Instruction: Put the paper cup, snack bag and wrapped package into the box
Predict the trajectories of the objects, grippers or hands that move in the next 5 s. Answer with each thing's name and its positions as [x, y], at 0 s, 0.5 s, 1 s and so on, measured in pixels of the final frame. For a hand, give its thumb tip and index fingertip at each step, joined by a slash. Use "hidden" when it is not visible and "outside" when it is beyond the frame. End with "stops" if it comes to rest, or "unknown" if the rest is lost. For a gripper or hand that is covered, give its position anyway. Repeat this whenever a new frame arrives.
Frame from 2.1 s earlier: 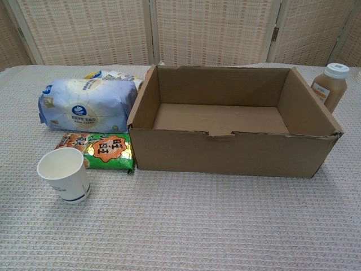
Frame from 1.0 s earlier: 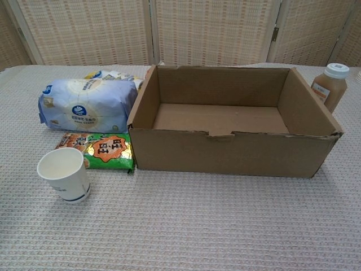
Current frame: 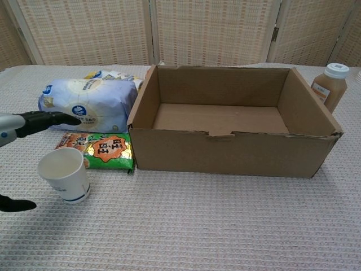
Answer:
white paper cup: [65, 175] [65, 175] [64, 175] [61, 172] [58, 140] [105, 73] [181, 86] [210, 126] [226, 129] [216, 127] [211, 126]
left robot hand: [36, 205]/[81, 122] [52, 204]/[90, 131] [57, 201]/[90, 138] [59, 190]/[79, 156] [59, 155]/[77, 123] [105, 88]/[125, 54] [179, 74]/[203, 26] [166, 81]/[199, 19] [85, 98]/[123, 36] [52, 151]/[89, 98] [59, 161]/[89, 113]

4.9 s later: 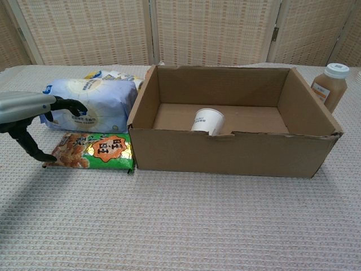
white paper cup: [207, 125] [227, 129] [226, 129] [214, 127] [219, 128] [226, 129] [221, 128] hidden hidden hidden hidden
green and orange snack bag: [91, 151] [91, 151] [91, 152] [88, 147] [76, 113] [93, 50] [175, 57] [224, 108] [231, 120] stops
left robot hand: [56, 160]/[87, 111] [71, 168]/[98, 123] [74, 168]/[95, 131] [80, 156]/[87, 133] [70, 125]/[77, 100] [87, 62]/[94, 33] [167, 70]/[173, 43] [213, 74]/[229, 13] [170, 65]/[190, 1] [90, 75]/[120, 23] [75, 102]/[109, 59]

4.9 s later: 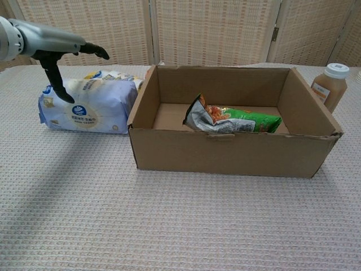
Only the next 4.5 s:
green and orange snack bag: [231, 120] [231, 120] [231, 120] [231, 120] [231, 120] [231, 120] [231, 120] [231, 123] [232, 130] [232, 134]
lavender wrapped tissue package: [88, 106] [88, 106] [88, 106] [87, 105] [82, 87] [96, 30] [185, 15] [223, 72] [227, 96] [227, 103]
left robot hand: [74, 102]/[108, 58] [79, 104]/[108, 65] [76, 112]/[101, 76] [75, 111]/[96, 79] [69, 91]/[85, 61] [81, 31]/[96, 12] [163, 15]/[178, 0] [202, 34]/[229, 0] outside outside

